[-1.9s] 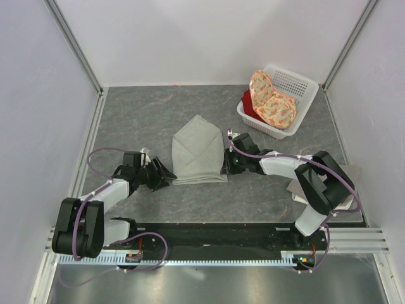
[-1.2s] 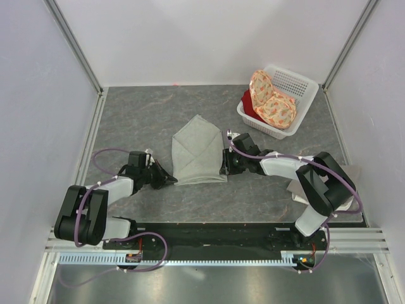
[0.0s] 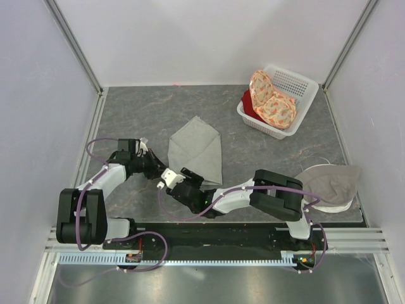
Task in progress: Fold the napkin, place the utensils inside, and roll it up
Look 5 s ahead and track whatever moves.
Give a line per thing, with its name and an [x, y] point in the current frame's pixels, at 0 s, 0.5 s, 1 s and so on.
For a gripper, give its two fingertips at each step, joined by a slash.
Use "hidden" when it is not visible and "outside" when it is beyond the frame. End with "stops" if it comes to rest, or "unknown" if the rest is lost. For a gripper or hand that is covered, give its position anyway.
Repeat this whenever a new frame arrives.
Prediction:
gray cloth napkin: [196, 154] [194, 154] [193, 154] [193, 158] [195, 159] [195, 160] [193, 161] [191, 161] [191, 161] [192, 163] [192, 168]
robot's left gripper: [172, 171]/[172, 171] [169, 171]/[169, 171] [157, 176]/[167, 166] [152, 179]/[162, 170] [164, 179]/[177, 173] [170, 179]/[178, 175] [175, 176]/[175, 176] [171, 177]/[171, 177] [171, 177]/[171, 177] [171, 177]/[171, 177] [161, 176]/[172, 168]
robot's right gripper: [182, 182]/[191, 171] [195, 177]/[197, 175] [194, 176]/[194, 176] [195, 181]/[195, 181] [196, 183]/[196, 183] [197, 183]/[197, 183] [197, 181]/[199, 180] [202, 184]/[209, 170] [201, 192]/[205, 175] [201, 185]/[202, 182] [197, 193]/[197, 193]

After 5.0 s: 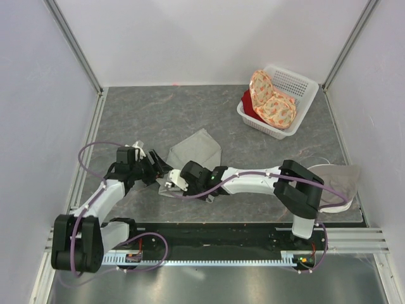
gray cloth napkin: [192, 168] [194, 168] [196, 168] [196, 168] [196, 167] [196, 167] [196, 167] [196, 167] [196, 167] [194, 163] [190, 156]
robot's left gripper: [162, 177]/[173, 169] [156, 180]/[168, 173] [162, 191]/[175, 185] [170, 196]/[182, 188] [177, 184]/[187, 175] [170, 179]/[182, 172] [162, 176]/[175, 172] [163, 183]/[174, 178] [165, 180]/[174, 176] [174, 174]/[174, 174] [172, 176]/[172, 176]
robot's right gripper: [197, 193]/[197, 193] [202, 191]/[202, 191] [202, 192]/[202, 192] [202, 192]/[202, 192] [202, 192]/[202, 192] [201, 192]/[201, 192] [200, 192]/[200, 192] [201, 191]/[201, 191] [201, 191]/[201, 191] [201, 188]/[201, 188] [197, 173]/[203, 165]

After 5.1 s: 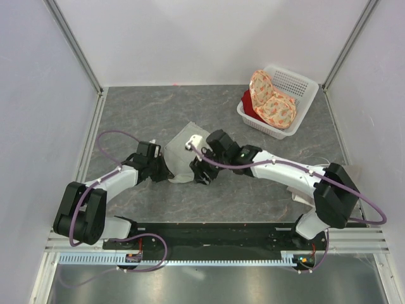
gray cloth napkin: [190, 156] [190, 156] [190, 156] [190, 156] [191, 155] [191, 155] [191, 156] [193, 163] [194, 169] stops
robot's left gripper: [172, 176]/[172, 176] [172, 176]/[172, 176] [173, 176]/[173, 176] [173, 175]/[173, 175] [173, 175]/[173, 175] [173, 176]/[173, 176] [174, 175]/[174, 175] [173, 175]/[175, 175] [161, 180]/[174, 175] [163, 188]/[175, 182] [169, 183]/[171, 183]
robot's right gripper: [195, 180]/[200, 170] [197, 187]/[202, 177] [201, 177]/[207, 167] [198, 176]/[204, 164] [191, 188]/[194, 175] [190, 185]/[191, 173] [189, 179]/[190, 167] [188, 180]/[189, 177] [188, 190]/[189, 189] stops

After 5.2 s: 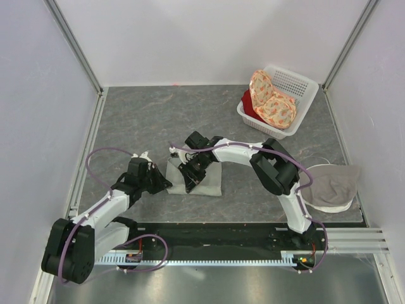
gray cloth napkin: [194, 169] [194, 169] [194, 169] [194, 169] [195, 170] [197, 175] [198, 179] stops
robot's left gripper: [171, 184]/[171, 184] [171, 183]/[171, 183] [171, 183]/[171, 183] [172, 183]/[172, 183] [160, 180]/[174, 175] [160, 186]/[172, 181] [162, 187]/[173, 183] [168, 186]/[169, 186] stops
robot's right gripper: [188, 191]/[190, 189] [189, 190]/[192, 177] [196, 193]/[198, 180] [195, 190]/[196, 181] [194, 193]/[194, 191] [194, 199]/[194, 198] [194, 202]/[194, 202] [194, 202]/[195, 201] [188, 191]/[191, 180] [192, 196]/[195, 184] [192, 200]/[193, 187]

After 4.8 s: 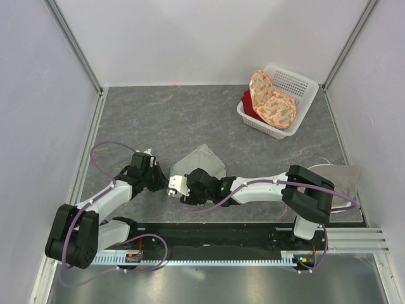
gray cloth napkin: [198, 178] [198, 179] [196, 181] [197, 183] [199, 185] [200, 187] [201, 188] [200, 187] [200, 186] [201, 186] [201, 190]
robot's left gripper: [170, 184]/[170, 184] [170, 184]/[170, 184] [161, 181]/[172, 177] [162, 188]/[172, 184] [166, 190]/[176, 186] [172, 189]/[172, 189] [173, 188]/[173, 188] [173, 187]/[173, 187] [172, 187]/[172, 187] [160, 185]/[172, 179] [165, 189]/[176, 185]
robot's right gripper: [192, 198]/[194, 185] [190, 200]/[191, 190] [188, 199]/[188, 197] [192, 206]/[192, 205] [193, 204]/[193, 204] [193, 204]/[194, 204] [190, 192]/[196, 187] [193, 206]/[196, 189] [194, 203]/[195, 194] [195, 201]/[196, 198] [194, 210]/[195, 208]

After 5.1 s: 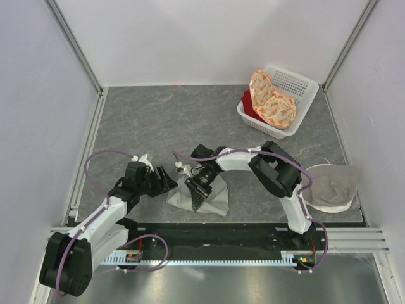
robot's left gripper: [166, 189]/[177, 184] [170, 191]/[180, 187] [175, 193]/[176, 192] stops
robot's right gripper: [194, 210]/[195, 209] [194, 208]/[196, 207] [193, 206]/[196, 204] [196, 192]/[201, 182] [215, 212]/[221, 200] [217, 209]/[221, 203] [215, 210]/[217, 208] [213, 195]/[218, 187] [215, 220]/[220, 212] [217, 210]/[223, 203] [202, 209]/[206, 195]

